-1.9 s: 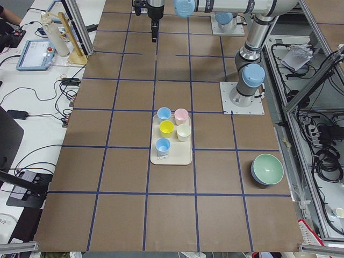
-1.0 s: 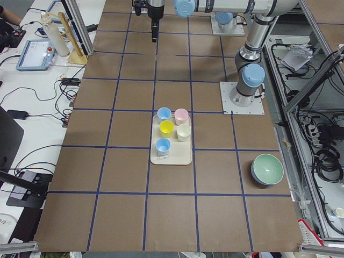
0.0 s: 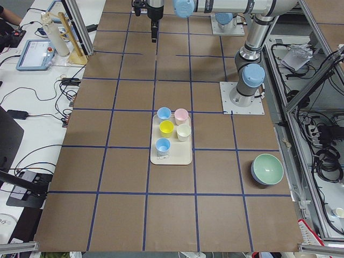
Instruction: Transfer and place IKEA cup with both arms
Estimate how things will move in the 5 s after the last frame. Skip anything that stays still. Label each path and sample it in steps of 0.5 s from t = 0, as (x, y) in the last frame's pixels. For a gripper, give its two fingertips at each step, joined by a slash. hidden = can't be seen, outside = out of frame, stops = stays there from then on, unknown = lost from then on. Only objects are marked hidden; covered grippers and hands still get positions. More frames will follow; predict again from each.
robot's left gripper: (154, 43)/(154, 31) (154, 43)/(154, 31) (154, 42)/(154, 31) (153, 44)/(153, 32) (155, 48)/(153, 33) (157, 45)/(154, 28) (156, 27)/(153, 10) (155, 17)/outside (156, 7)/outside (156, 0)/outside outside

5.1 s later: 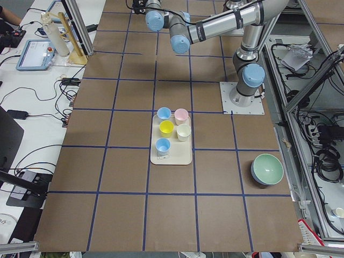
grey cup: hidden hidden hidden hidden hidden hidden (155, 61) (164, 90) (172, 116) (176, 130) (180, 143)
robot's left gripper: outside outside outside outside outside (150, 20)/(150, 19) (155, 53)/(155, 53) (165, 86)/(166, 86) (177, 114)/(177, 114) (186, 136)/(186, 135) (186, 141)/(187, 141)
robot's right gripper: outside outside/(156, 1) outside/(156, 1) outside/(155, 1) outside outside outside outside outside stops

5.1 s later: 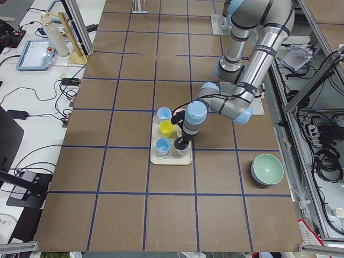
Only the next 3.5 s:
robot's left gripper: (186, 142)/(187, 142) (185, 145)/(185, 145) (181, 148)/(188, 142) (181, 143)/(190, 132) (172, 115)/(180, 102) (168, 81)/(172, 68) (168, 52)/(169, 41) (168, 39)/(168, 28)

